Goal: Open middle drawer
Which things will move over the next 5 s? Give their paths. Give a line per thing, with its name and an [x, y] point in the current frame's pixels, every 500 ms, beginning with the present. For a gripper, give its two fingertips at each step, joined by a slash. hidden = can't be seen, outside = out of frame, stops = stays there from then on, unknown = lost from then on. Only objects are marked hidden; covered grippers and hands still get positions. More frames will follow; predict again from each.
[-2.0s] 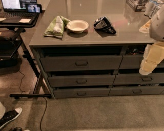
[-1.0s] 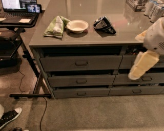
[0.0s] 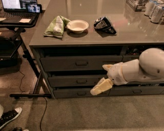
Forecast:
robot gripper: [92, 93]/[103, 66] [90, 89]/[103, 64] [90, 89]/[104, 64] [88, 91]/[102, 70] [87, 92]/[102, 76] [86, 90]/[103, 76] [87, 89]/[105, 76] [87, 86]/[101, 76] [87, 82]/[95, 76] [89, 78]/[91, 76] [89, 75]/[90, 74]

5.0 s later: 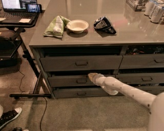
gray drawer with metal handle: [81, 80] [81, 80] [81, 80] [81, 80] [81, 80] [81, 80] [81, 80] [81, 81] [81, 83] [82, 85] [82, 88]
robot gripper: [89, 75]/[90, 74] [88, 74]/[90, 73] [89, 73]/[90, 72] [89, 73]/[90, 72] [89, 73]/[90, 72] [89, 73]/[90, 72] [88, 73]/[90, 72] [88, 74]/[90, 73] [88, 76]/[90, 75] [88, 79]/[90, 78] [89, 81]/[90, 80]

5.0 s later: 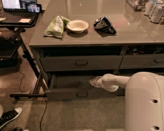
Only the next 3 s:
gray drawer with metal handle: [82, 88] [82, 89] [82, 90] [82, 91] [82, 93] [82, 94] [82, 94]
robot gripper: [89, 81]/[90, 80] [92, 85]/[93, 84] [97, 88]/[98, 87] [98, 91]/[99, 91] [99, 95]/[100, 95] [97, 99]/[99, 99] [96, 102]/[98, 102]

